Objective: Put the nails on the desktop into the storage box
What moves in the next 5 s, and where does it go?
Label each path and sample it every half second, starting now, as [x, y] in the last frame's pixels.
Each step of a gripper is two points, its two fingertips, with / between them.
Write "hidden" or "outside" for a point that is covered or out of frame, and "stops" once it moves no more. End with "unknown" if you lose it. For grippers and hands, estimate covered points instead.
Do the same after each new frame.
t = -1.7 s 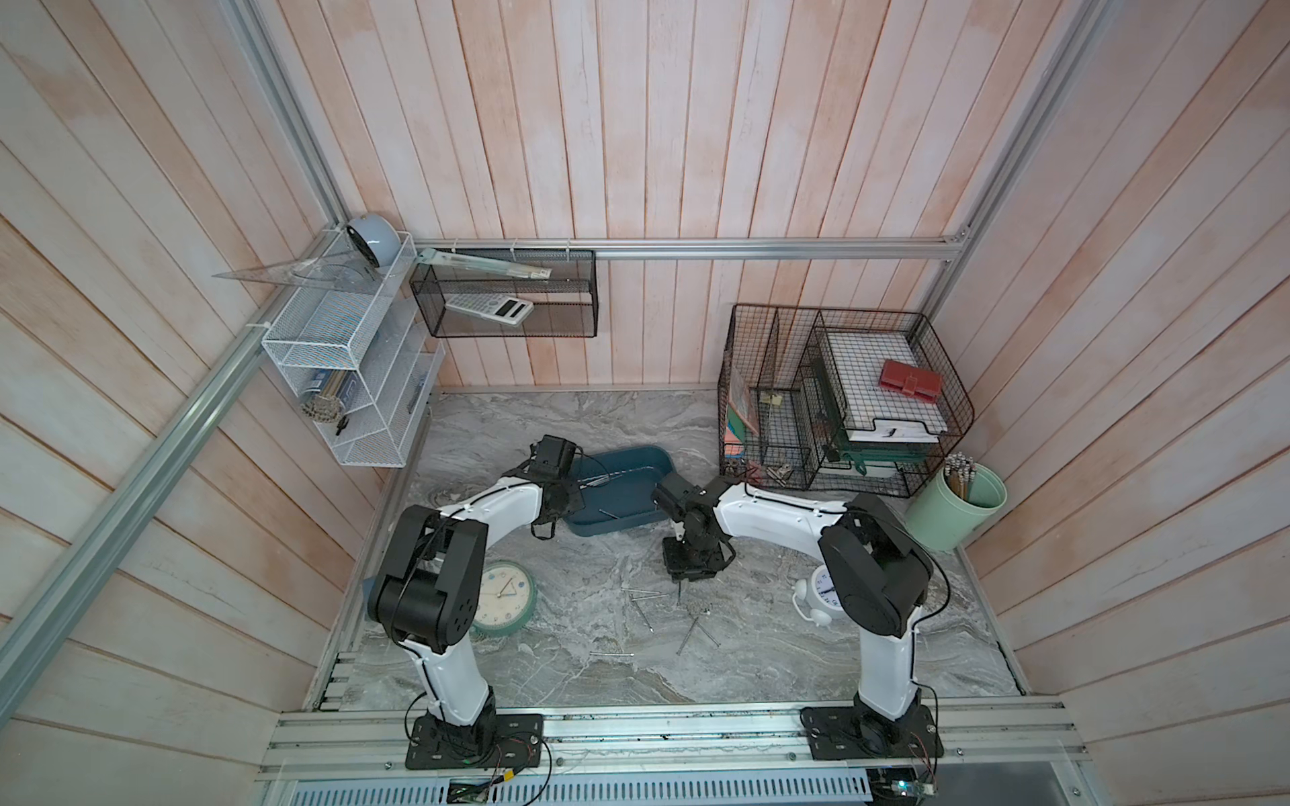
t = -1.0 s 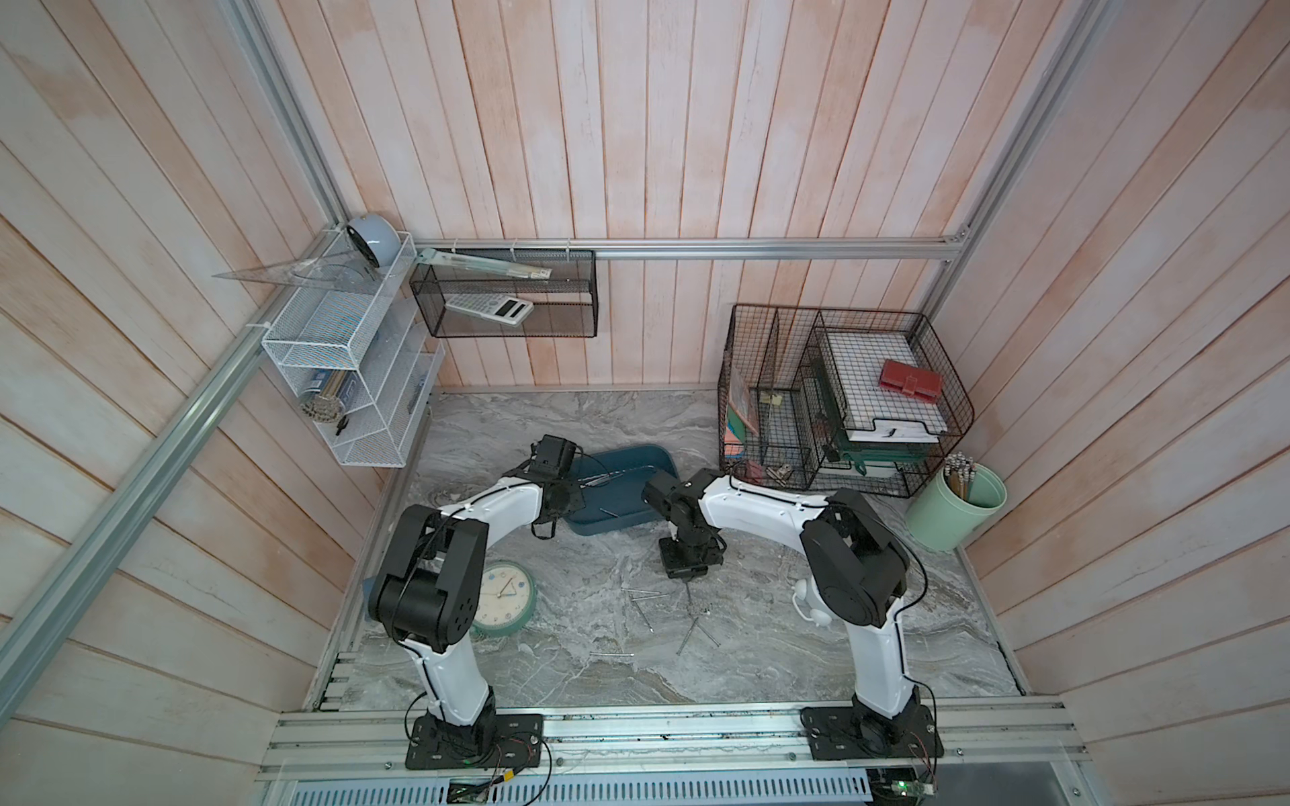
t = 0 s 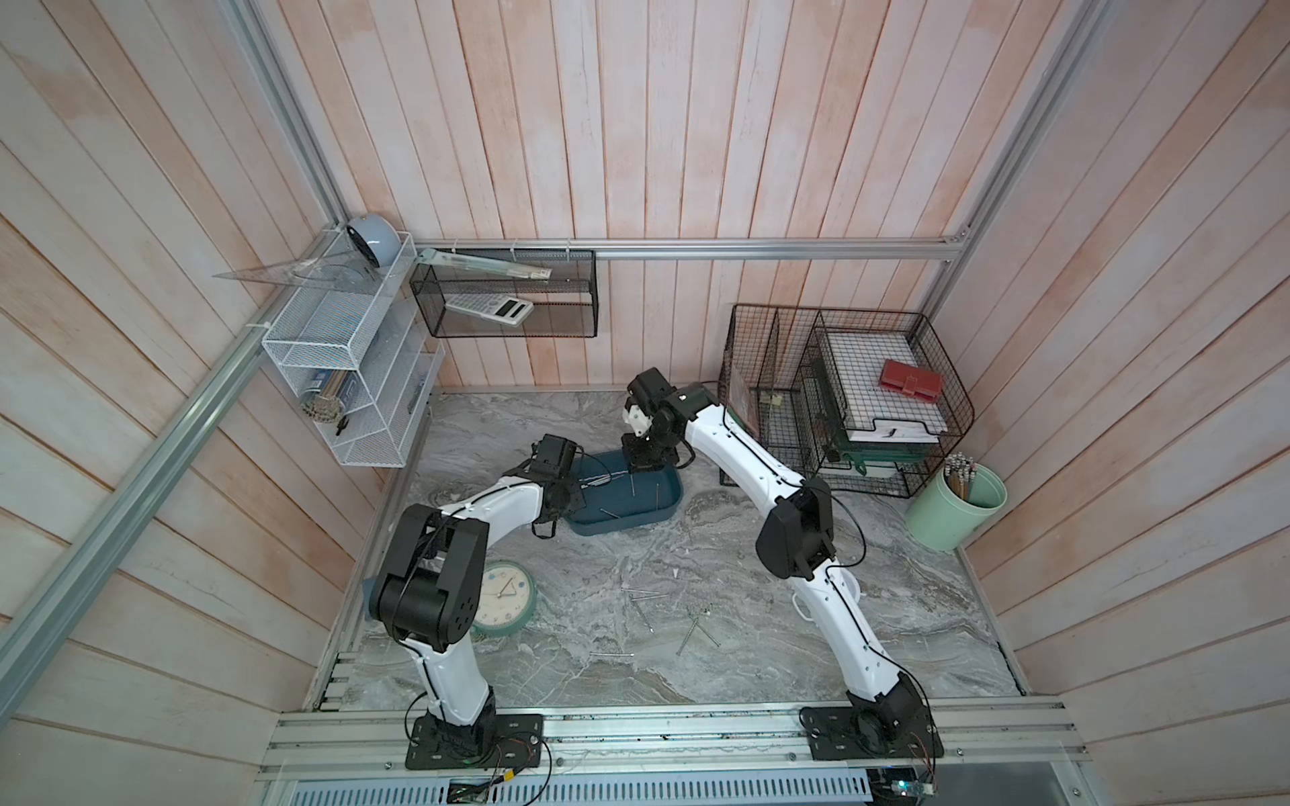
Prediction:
thin steel nail: [633, 480] [620, 496] [613, 506] stops
thin steel nail: [701, 629] [701, 629] [701, 629] hidden hidden hidden hidden [649, 496] stops
robot's right gripper: [628, 471]/[631, 471] [658, 492]/[677, 490] [704, 617]/[720, 611] [700, 630]/[715, 621] [704, 639]/[717, 629] [711, 633]/[712, 632] [702, 566]/[704, 565] [644, 490]/[645, 490] [643, 505]/[661, 500] [681, 600]/[699, 600] [678, 633]/[695, 635]

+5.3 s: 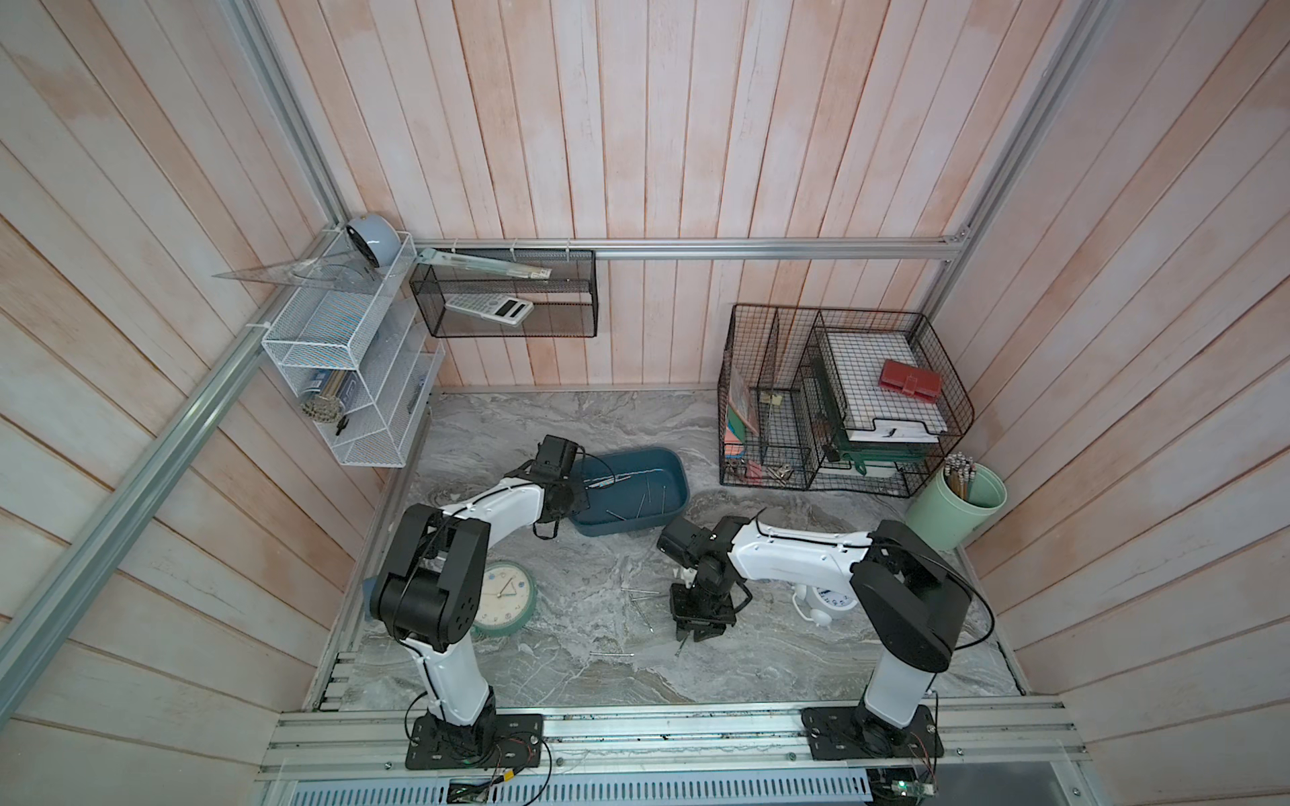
thin steel nail: [687, 635] [687, 635] [699, 641] [701, 618] [681, 523] [661, 509] stops
robot's left gripper: [572, 504]/[574, 504] [576, 504]/[579, 503] [578, 504]/[581, 503] [578, 504]/[581, 504] [578, 510]/[580, 510] [564, 526]/[583, 521] [549, 501]/[578, 493] [585, 622]/[617, 622] [594, 658]/[624, 652] [619, 662]/[642, 642] [625, 666]/[638, 643]
robot's right gripper: [678, 637]/[696, 639] [682, 640]/[697, 640] [701, 645]/[705, 645] [708, 630]/[710, 630] [673, 489]/[675, 489] [651, 503]/[662, 503] [662, 487]/[683, 485] [687, 494]/[707, 493] stops

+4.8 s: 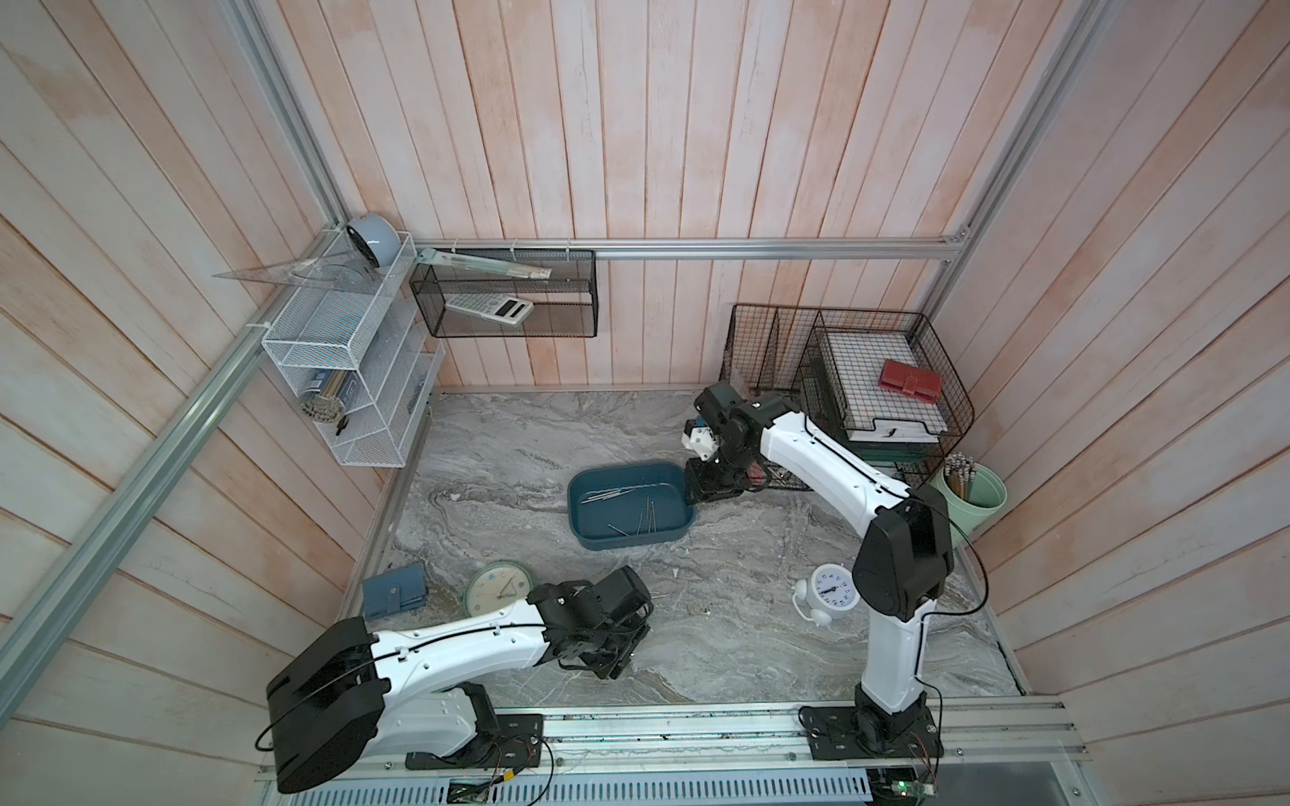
robot's left gripper: [627, 659]/[644, 635] [616, 670]/[628, 646] [615, 666]/[625, 642] [624, 652]/[625, 652] [621, 623]/[621, 622] [590, 668]/[608, 638] [600, 665]/[615, 633] [603, 664]/[611, 645] [614, 651]/[614, 651] [611, 630]/[611, 630] [594, 660]/[603, 644]

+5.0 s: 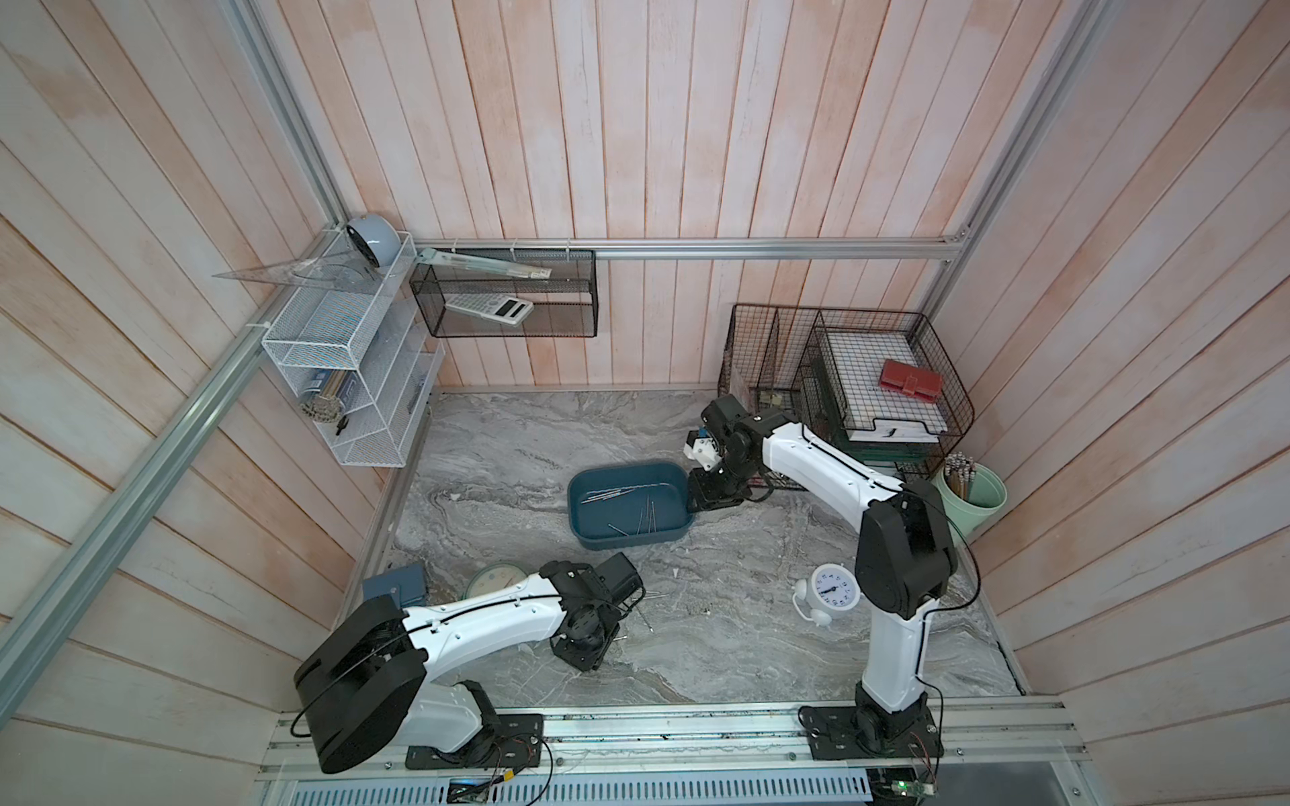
robot's left gripper: [594, 660]/[603, 644] [599, 656]/[608, 640] [599, 656]/[607, 639] [599, 654]/[607, 636] [601, 649]/[609, 630] [601, 650]/[603, 645] [602, 648]/[603, 647] [594, 641]/[594, 641] [591, 637]/[597, 627] [572, 560]/[584, 538] [578, 528]/[594, 512]
robot's right gripper: [688, 511]/[705, 509] [688, 515]/[705, 513] [688, 518]/[704, 515] [687, 518]/[703, 516] [686, 520]/[703, 517] [686, 520]/[702, 517] [686, 521]/[702, 518] [686, 521]/[702, 518] [686, 521]/[702, 518] [700, 517]/[718, 510] [677, 582]/[694, 569]

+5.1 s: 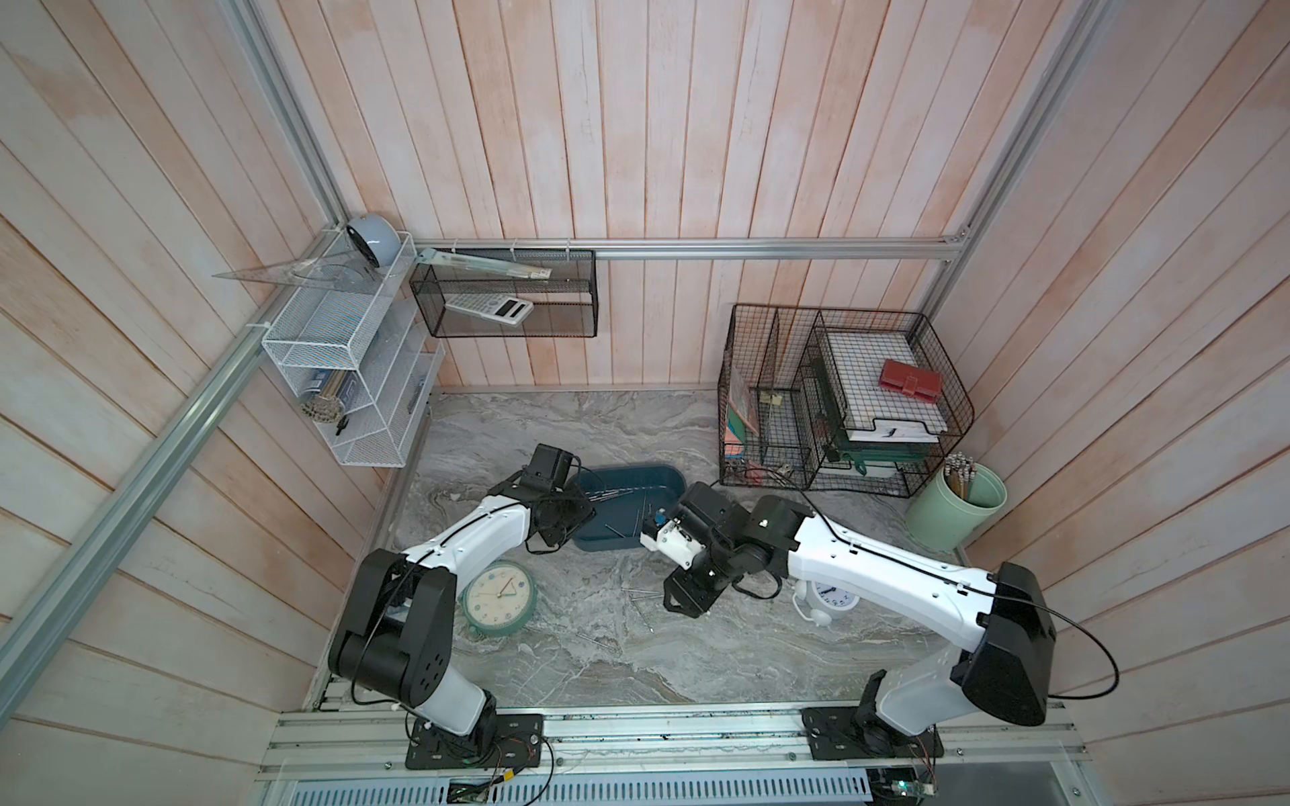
robot's left gripper: [577, 526]/[593, 512] [581, 502]/[600, 486] [569, 521]/[591, 510] [576, 515]/[594, 508] [581, 507]/[598, 499] stops
robot's right gripper: [667, 605]/[682, 589] [646, 620]/[661, 601] [623, 670]/[631, 645] [605, 668]/[611, 644] [601, 661]/[606, 645] [603, 652]/[603, 651] [630, 637]/[630, 636] [651, 614]/[653, 609] [635, 648]/[641, 623] [631, 643]/[633, 628] [636, 629]/[637, 627]

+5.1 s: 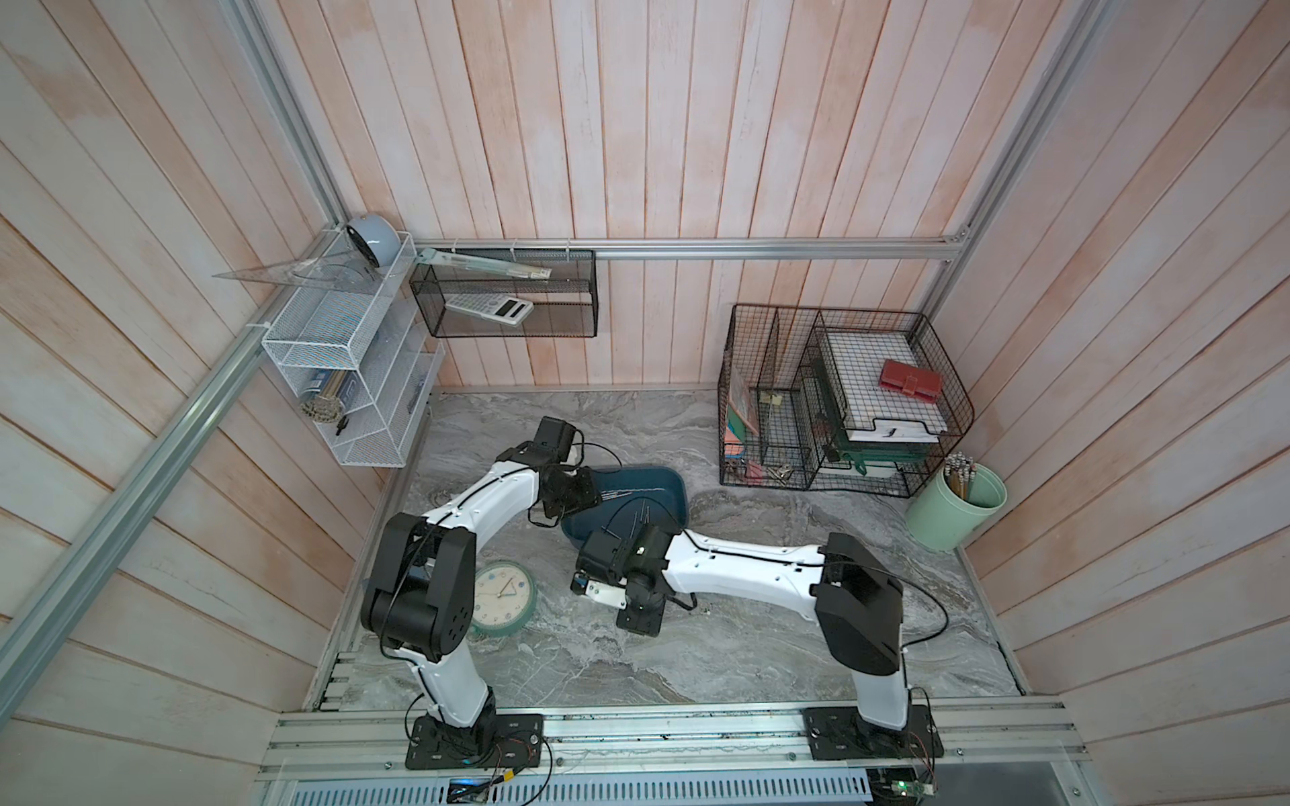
thin steel nail: hidden [663, 554] [615, 520] [598, 514] stops
thin steel nail: hidden [641, 613] [641, 613] [641, 613] [641, 613] hidden [642, 613] [649, 609] [660, 594] [648, 502] [640, 508]
robot's left gripper: [585, 507]/[601, 500] [589, 508]/[605, 501] [591, 508]/[608, 500] [575, 486]/[598, 475] [556, 510]/[583, 501] [561, 509]/[586, 501] stops
robot's right gripper: [641, 616]/[641, 615] [661, 539]/[661, 538] [635, 522]/[649, 509] [662, 563]/[676, 547] [641, 621]/[654, 603] [644, 635]/[657, 618] [640, 625]/[648, 615] [649, 618]/[650, 617] [665, 598]/[666, 597] [648, 507]/[649, 507] [647, 530]/[663, 520]

